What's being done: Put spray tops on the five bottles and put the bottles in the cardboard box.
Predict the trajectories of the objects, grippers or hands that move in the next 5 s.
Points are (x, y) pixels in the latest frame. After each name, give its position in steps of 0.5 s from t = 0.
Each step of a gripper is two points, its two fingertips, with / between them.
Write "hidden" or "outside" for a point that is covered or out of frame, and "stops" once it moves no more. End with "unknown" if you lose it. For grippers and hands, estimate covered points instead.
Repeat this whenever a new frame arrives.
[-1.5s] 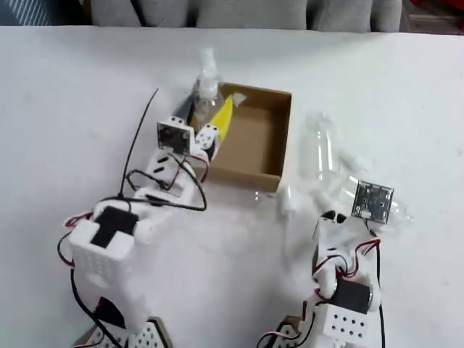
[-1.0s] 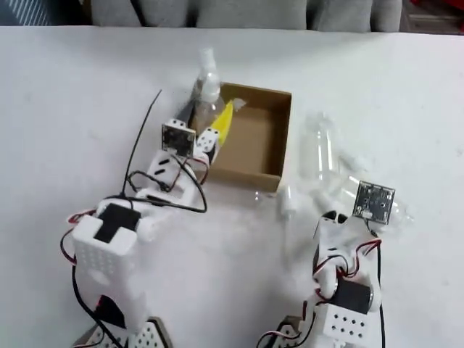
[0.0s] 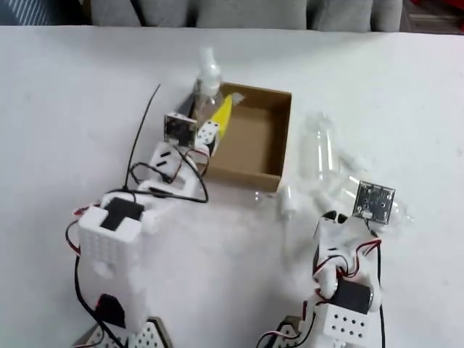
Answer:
clear bottle with spray top: (208, 104) (209, 105) (209, 106) (209, 111) (207, 123) stops
left gripper: (197, 88)/(232, 94) (197, 91)/(232, 97) (197, 94)/(233, 99) (197, 98)/(235, 104) (197, 102)/(244, 113) (196, 104)/(243, 116) (193, 110)/(238, 123) (183, 123)/(231, 138) (174, 137)/(224, 153) (167, 156)/(218, 173) (160, 173)/(202, 188)

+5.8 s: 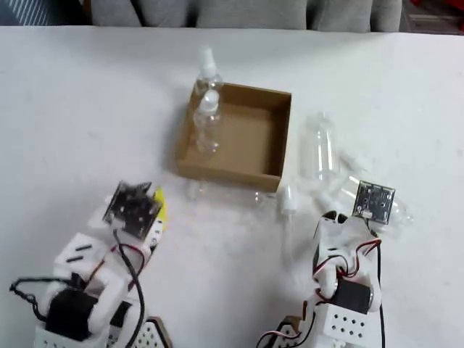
clear plastic bottle: (229, 195) (229, 195) (229, 195) hidden hidden (229, 195) (229, 195) (229, 195) (229, 197) (232, 208) (210, 212)
left gripper: (151, 183)/(160, 187) (164, 186)/(170, 190) (212, 208)/(213, 215) (231, 197)/(231, 208) (235, 188)/(235, 207) (240, 185)/(239, 213) (240, 185)/(239, 222) (234, 187)/(230, 239) (236, 189)/(233, 248) (236, 198)/(233, 238) (209, 202)/(214, 242)
right gripper: (334, 212)/(340, 215) (334, 212)/(340, 215) (370, 214)/(378, 218) (377, 215)/(383, 220) (376, 215)/(382, 220) (372, 213)/(379, 218) (368, 215)/(374, 219) stops

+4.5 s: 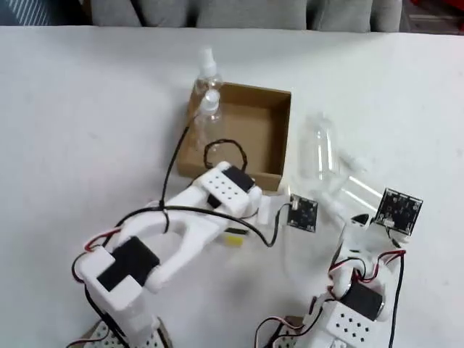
clear plastic bottle: (232, 208) (210, 212) (150, 217) (134, 210) (118, 204) (118, 203) (118, 203) (118, 203) (121, 200) (133, 185) (159, 185)
white spray top with tube: (286, 216) (286, 216) (286, 216) (286, 216) (286, 216) (286, 216) (286, 216) (295, 214) (324, 206) hidden hidden
left gripper: (236, 198)/(233, 238) (209, 202)/(214, 242) (139, 206)/(164, 244) (123, 200)/(151, 226) (106, 195)/(138, 209) (106, 194)/(138, 208) (106, 194)/(138, 208) (106, 194)/(138, 208) (108, 189)/(140, 201) (120, 168)/(154, 173) (145, 169)/(183, 174)
right gripper: (368, 215)/(374, 219) (368, 215)/(374, 219) (374, 223)/(381, 227) (357, 208)/(365, 210) (341, 193)/(349, 193) (297, 200)/(312, 197) (281, 204)/(302, 200) (289, 202)/(302, 200) (321, 191)/(334, 190) (332, 180)/(349, 180) (333, 113)/(365, 114)

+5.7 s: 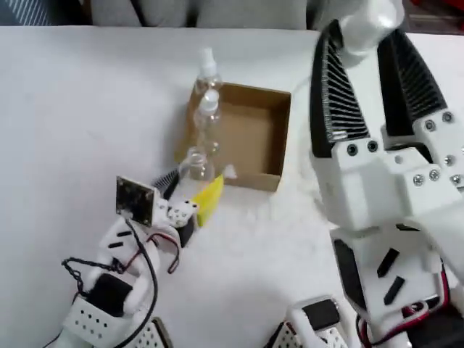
white spray top with tube: (353, 52) (282, 68) (240, 72) (225, 79) (220, 88) (212, 112) (201, 142) (202, 152) (202, 158) (202, 158) (198, 157)
right gripper: (334, 20)/(388, 22) (267, 46)/(310, 48) (229, 49)/(262, 50) (213, 57)/(245, 57) (208, 67)/(238, 66) (200, 94)/(226, 93) (187, 129)/(214, 123) (189, 145)/(235, 127) (203, 143)/(254, 122) (222, 124)/(243, 118) (219, 127)/(227, 126)

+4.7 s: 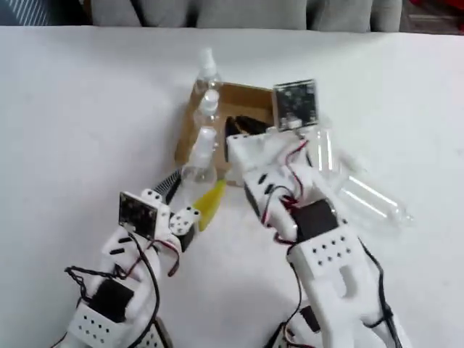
clear plastic bottle: (198, 189) (198, 189) (198, 189) (197, 183) (191, 164) (202, 138) (211, 127) (209, 132) (205, 132) (204, 139) (204, 142)
white spray top with tube: (202, 157) (196, 157) (197, 156) (194, 151) (185, 136) (195, 107) (206, 95) (206, 102) (202, 102) (203, 109) (203, 114)
left gripper: (182, 170)/(225, 179) (182, 170)/(225, 179) (181, 170)/(225, 178) (180, 162)/(226, 170) (170, 140)/(223, 147) (181, 110)/(232, 119) (193, 101)/(239, 109) (194, 110)/(236, 115) (189, 113)/(229, 117) (190, 121)/(228, 125) (190, 125)/(228, 130)
right gripper: (230, 117)/(239, 117) (212, 134)/(220, 133) (256, 159)/(262, 158) (302, 189)/(309, 189) (329, 216)/(335, 217) (339, 227)/(346, 229) stops

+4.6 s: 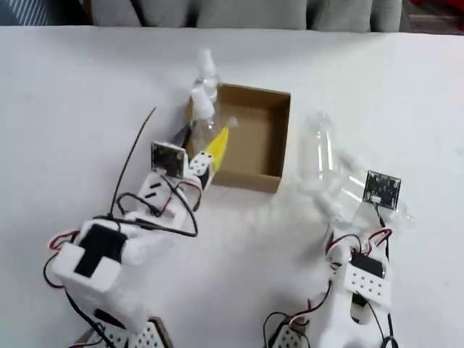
clear plastic bottle: (204, 141) (203, 142) (202, 144) (203, 148) stops
white spray top with tube: (203, 111) (203, 115) (203, 118) (201, 128) (203, 132) stops
left gripper: (190, 123)/(228, 127) (190, 126)/(228, 130) (190, 128)/(228, 134) (192, 131)/(233, 140) (192, 134)/(233, 147) (186, 145)/(228, 159) (167, 162)/(211, 172) (143, 178)/(187, 182) (133, 197)/(157, 199) (144, 205)/(152, 208) (144, 205)/(152, 208)
right gripper: (338, 228)/(344, 231) (338, 228)/(344, 231) (338, 228)/(344, 231) (338, 228)/(344, 231) (338, 228)/(344, 231) (338, 228)/(344, 231) (340, 229)/(347, 231) (344, 231)/(350, 233) (360, 236)/(367, 240) (397, 261)/(402, 266) (399, 236)/(405, 242)

